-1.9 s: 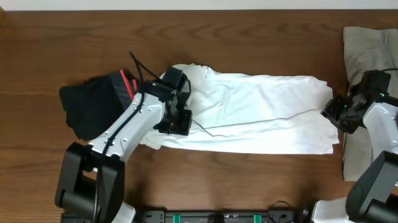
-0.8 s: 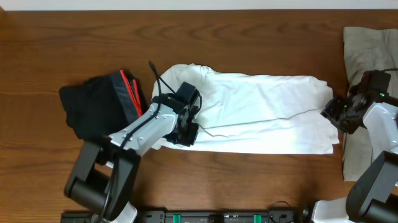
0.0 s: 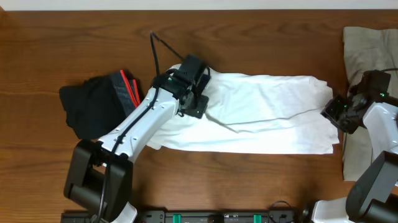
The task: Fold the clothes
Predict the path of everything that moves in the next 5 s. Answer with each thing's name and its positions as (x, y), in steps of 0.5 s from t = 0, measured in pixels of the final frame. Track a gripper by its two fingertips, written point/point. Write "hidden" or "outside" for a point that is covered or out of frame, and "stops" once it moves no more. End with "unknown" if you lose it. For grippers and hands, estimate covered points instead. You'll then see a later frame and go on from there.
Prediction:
robot's left gripper: (197, 106)/(198, 106) (196, 103)/(208, 110) (175, 116)/(189, 121) (181, 115)/(182, 116) (180, 122)/(181, 122) (186, 103)/(186, 103) (172, 87)/(183, 90) (172, 65)/(193, 71) (188, 73)/(205, 76) (192, 75)/(200, 77) (182, 83)/(195, 85)
robot's right gripper: (322, 112)/(331, 120) (322, 112)/(331, 120) (322, 113)/(331, 120) (322, 113)/(331, 121) (323, 114)/(332, 122) (323, 114)/(332, 122) (323, 112)/(333, 120) (321, 87)/(332, 96) (319, 75)/(333, 84) stops

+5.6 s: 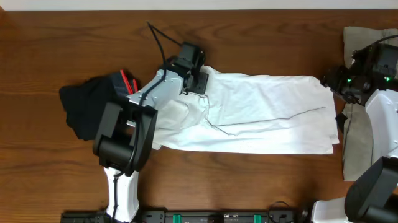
white t-shirt: (239, 111) (239, 111) (239, 111) (240, 114) (240, 120) stops
robot's left gripper: (191, 81)/(204, 84) (196, 84)/(196, 84) (193, 65)/(193, 65) (182, 88)/(183, 88) (169, 97)/(169, 97) (168, 95)/(168, 95) (168, 93)/(169, 93) stops
robot's right gripper: (321, 76)/(334, 85) (321, 76)/(334, 85) (321, 76)/(335, 85) (322, 77)/(336, 87) (322, 77)/(336, 86) (306, 86)/(318, 95) (303, 92)/(313, 102) (302, 94)/(313, 104) (300, 97)/(310, 107) (302, 98)/(310, 106) (309, 98)/(309, 98)

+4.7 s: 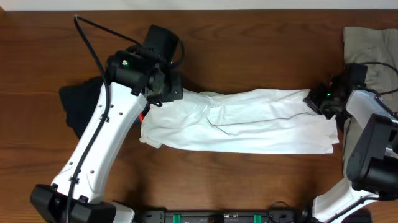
white t-shirt: (239, 121) (239, 122) (237, 127) (235, 129) (235, 129) (235, 129) (235, 128) stops
robot's left gripper: (169, 91)/(170, 91) (167, 97)/(167, 97) (158, 117)/(159, 117) (147, 119)/(162, 119) (157, 106)/(173, 107) (166, 111)/(179, 114) (171, 115)/(171, 115) (158, 94)/(159, 94) (146, 95)/(161, 99) (141, 98)/(162, 101) (122, 90)/(146, 90)
robot's right gripper: (305, 100)/(306, 102) (315, 96)/(315, 96) (330, 124)/(330, 124) (328, 121)/(335, 128) (306, 109)/(317, 116) (307, 111)/(319, 119) (302, 114)/(312, 120) (302, 113)/(313, 119) (305, 113)/(319, 122) (322, 117)/(338, 129) (324, 127)/(332, 132)

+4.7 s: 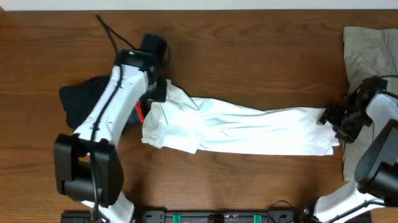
white t-shirt: (234, 126) (233, 126) (247, 122) (243, 120) (234, 121) (234, 121) (234, 121) (229, 123) (213, 118) (212, 117) (216, 119)
robot's left gripper: (134, 94)/(155, 96) (119, 88)/(145, 87) (119, 90)/(145, 89) (118, 93)/(145, 92) (117, 94)/(145, 93) (148, 110)/(174, 105) (171, 121)/(194, 117) (190, 126)/(191, 126) (177, 94)/(178, 94) (225, 113)/(226, 113) (225, 124)/(243, 129)
robot's right gripper: (319, 123)/(336, 136) (324, 129)/(324, 129) (352, 94)/(352, 94) (269, 98)/(269, 98) (235, 112)/(247, 111) (272, 95)/(288, 98) (280, 98)/(296, 101) stops

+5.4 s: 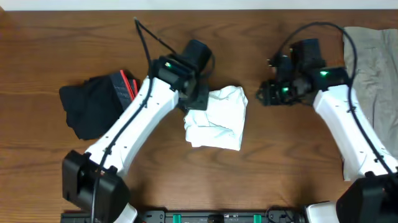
robot's left gripper: (182, 101)/(202, 103) (180, 110)/(199, 111) (178, 109)/(197, 111) (168, 114)/(187, 116) (153, 113)/(173, 113) stops
robot's right gripper: (252, 96)/(265, 95) (229, 105)/(239, 103) (258, 104)/(266, 103) (229, 105)/(238, 104) (196, 113)/(207, 110) (219, 117)/(220, 117) (240, 123)/(250, 121) (214, 140)/(227, 136) (210, 139)/(219, 134) (230, 150)/(234, 148) (220, 136)/(228, 131)

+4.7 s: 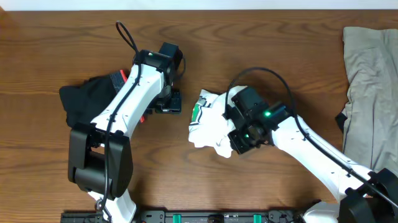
white t-shirt: (220, 120) (220, 120) (220, 120) (220, 120) (220, 121) (221, 122) (221, 122) (221, 122) (228, 121) stops
robot's left gripper: (153, 112)/(173, 113) (153, 112)/(173, 113) (154, 112)/(174, 113) (154, 112)/(174, 112) (153, 112)/(174, 113) (153, 112)/(173, 113) (171, 118)/(190, 118) (183, 143)/(196, 143) (184, 144)/(195, 144) (184, 142)/(196, 142) (198, 104)/(214, 106)
robot's right gripper: (230, 145)/(238, 141) (216, 142)/(223, 137) (215, 147)/(220, 142) (210, 140)/(214, 136) (218, 156)/(221, 153) (240, 153)/(246, 151) (230, 132)/(240, 130) (226, 130)/(228, 130) (240, 123)/(240, 123) (244, 127)/(250, 127) (244, 109)/(250, 108)

